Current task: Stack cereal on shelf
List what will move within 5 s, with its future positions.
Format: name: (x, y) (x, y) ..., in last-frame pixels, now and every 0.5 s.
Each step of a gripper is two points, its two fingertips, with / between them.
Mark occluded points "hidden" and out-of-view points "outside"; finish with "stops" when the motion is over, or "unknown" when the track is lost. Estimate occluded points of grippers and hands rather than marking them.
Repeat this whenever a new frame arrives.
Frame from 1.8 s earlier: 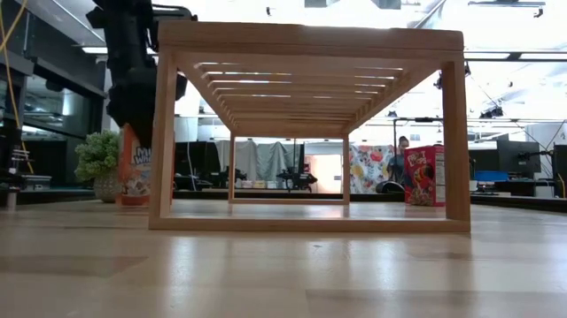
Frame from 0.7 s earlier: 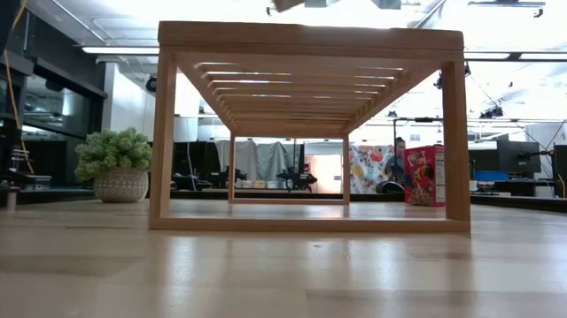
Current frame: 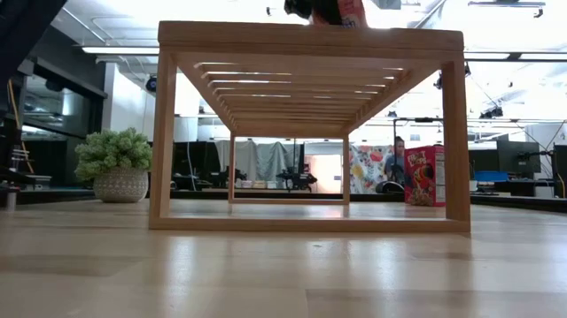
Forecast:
orange Mini-Wheats cereal box: (340, 22) (354, 33) (356, 39) (356, 39) (356, 39) (356, 39) (351, 38) (349, 36) (353, 32) (351, 35) (352, 36)
robot's left gripper: (330, 37)/(335, 31) (337, 38)/(343, 32) (328, 32)/(336, 24) outside outside (343, 5)/(343, 5) (351, 47)/(351, 47) (339, 68)/(339, 68) (335, 76)/(335, 76) stops
robot's right gripper: outside outside outside outside (419, 40)/(419, 40) (384, 74)/(384, 74) (363, 82)/(363, 82) (364, 72)/(364, 72) (368, 66)/(368, 66) (365, 73)/(365, 73) (365, 73)/(365, 73)

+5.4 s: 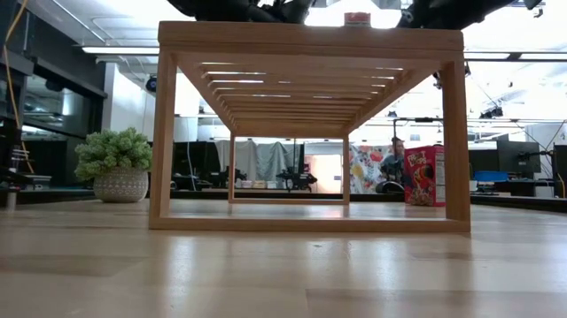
robot's left gripper: (333, 77)/(333, 77) (283, 22)/(283, 22) outside outside stops
robot's right gripper: (369, 73)/(369, 73) (392, 52)/(392, 52) (391, 56)/(391, 57) (400, 48)/(408, 73) (529, 16)/outside outside outside outside outside outside outside

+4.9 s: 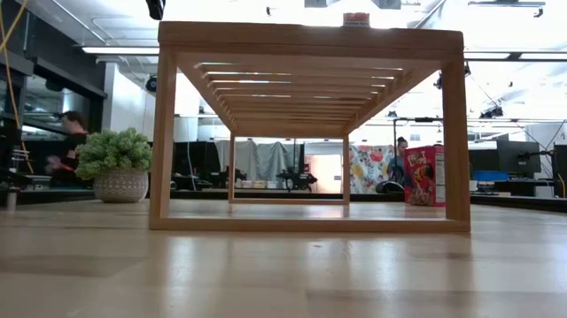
orange Mini-Wheats cereal box: hidden hidden hidden hidden (377, 3) (391, 9) (390, 12) stops
robot's right gripper: outside outside outside outside outside outside/(408, 2) outside/(404, 3) (382, 8)/(399, 18) (370, 2)/(391, 17) (379, 8)/(399, 21) (377, 16)/(397, 28)

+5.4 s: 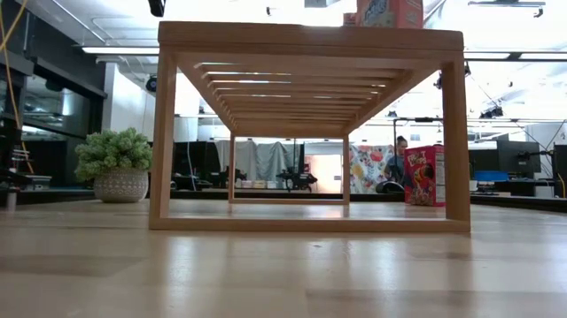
orange Mini-Wheats cereal box: (390, 13) (349, 11) (283, 11) (315, 15) (316, 17) (321, 23) (325, 29) (324, 29) (323, 29) (323, 28) (316, 28)
robot's right gripper: (378, 15)/(392, 23) (373, 19)/(387, 26) outside (310, 20)/(322, 29) (312, 22)/(324, 30) (319, 27)/(335, 36) (312, 22)/(334, 35) outside (357, 18)/(358, 18) (337, 44)/(337, 44) (321, 48)/(321, 48)

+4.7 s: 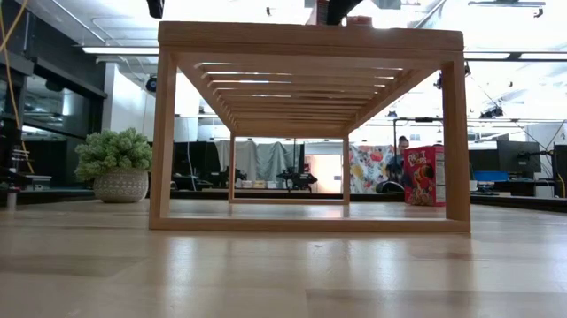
robot's right gripper: (331, 46)/(331, 46) (321, 50)/(321, 50) (327, 37)/(327, 37) outside outside outside/(318, 9) (294, 6)/(321, 24) outside/(332, 5) (299, 8)/(327, 23) (298, 20)/(327, 32) (294, 35)/(325, 45)

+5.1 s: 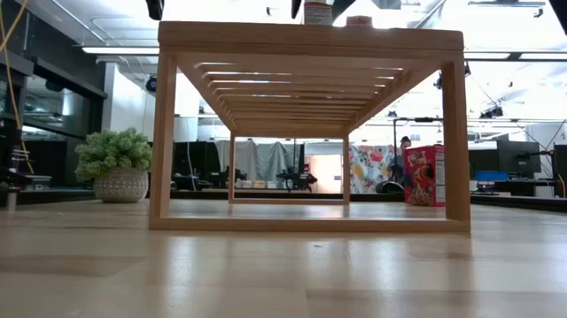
robot's right gripper: (295, 36)/(325, 46) (297, 37)/(320, 45) (297, 29)/(317, 37) (306, 34)/(326, 40) (306, 34)/(326, 40) (306, 35)/(326, 41) (306, 36)/(326, 42) (304, 37)/(328, 44) (306, 4)/(329, 14) (349, 14)/(350, 16) (331, 45)/(331, 45)

